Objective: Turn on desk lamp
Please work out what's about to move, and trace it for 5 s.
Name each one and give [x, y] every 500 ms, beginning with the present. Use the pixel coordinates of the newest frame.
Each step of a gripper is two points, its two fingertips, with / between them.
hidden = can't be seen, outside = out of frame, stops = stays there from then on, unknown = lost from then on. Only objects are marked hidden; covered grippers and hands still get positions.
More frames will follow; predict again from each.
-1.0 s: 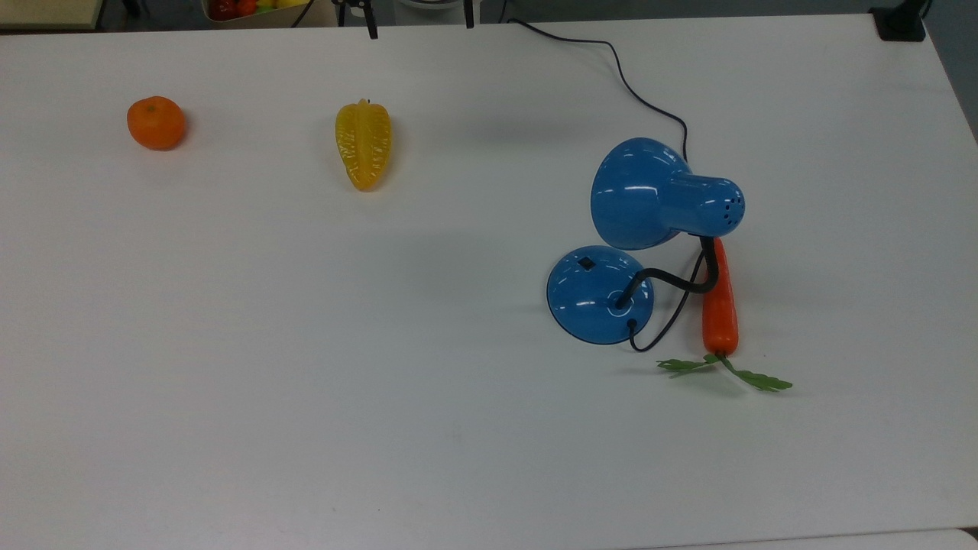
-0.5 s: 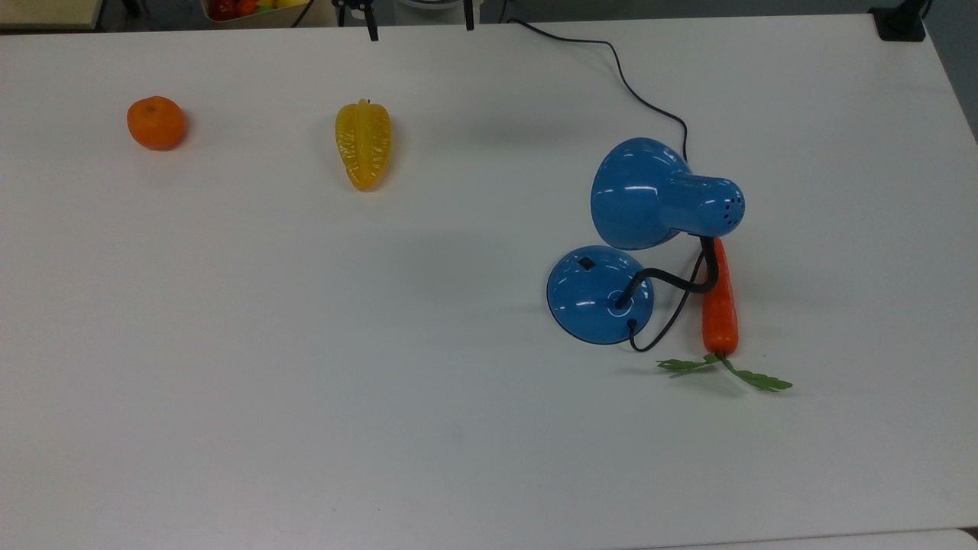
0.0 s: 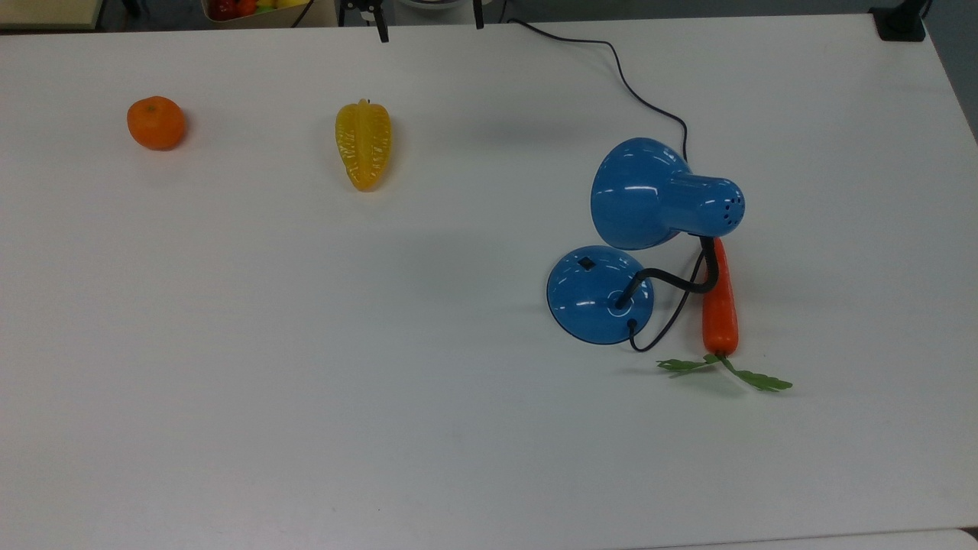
gripper: [392, 39]/[476, 29] [409, 48]/[462, 41] [436, 48]/[437, 48] [451, 57]/[452, 56] [489, 119]/[490, 119] [535, 178]/[535, 178] [549, 230]/[549, 230] [577, 248]/[578, 248] [589, 265]/[589, 265] stops

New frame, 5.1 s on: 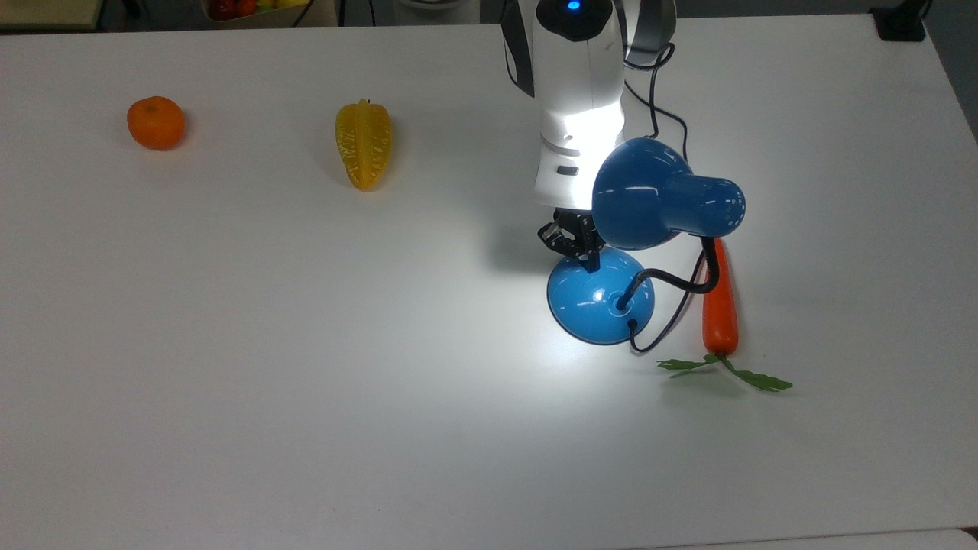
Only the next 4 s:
gripper: [591, 268]/[592, 268] [581, 248]/[582, 248] [549, 192]/[557, 188] [488, 145]/[549, 124] [442, 69]/[518, 61] outside/[486, 1] outside [369, 24]/[454, 16] [367, 31]/[451, 21]

